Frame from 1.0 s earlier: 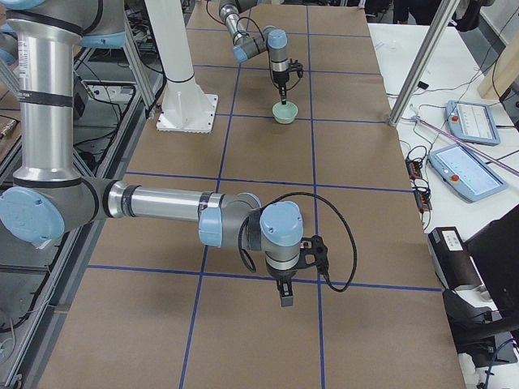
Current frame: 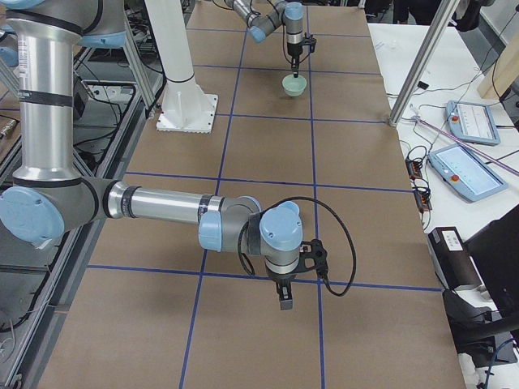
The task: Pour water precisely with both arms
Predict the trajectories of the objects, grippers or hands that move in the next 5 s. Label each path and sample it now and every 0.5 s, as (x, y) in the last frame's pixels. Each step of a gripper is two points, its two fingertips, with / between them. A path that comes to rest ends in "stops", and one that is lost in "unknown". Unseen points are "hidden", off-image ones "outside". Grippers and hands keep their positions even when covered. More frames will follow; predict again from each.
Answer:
light green bowl: (294, 85) (291, 69) (288, 53) (287, 49) stops
robot's left gripper: (299, 73)/(299, 73) (298, 50)/(298, 50) (293, 41)/(293, 41) (294, 39)/(292, 41) (303, 21)/(298, 27) outside/(304, 2) outside outside outside stops

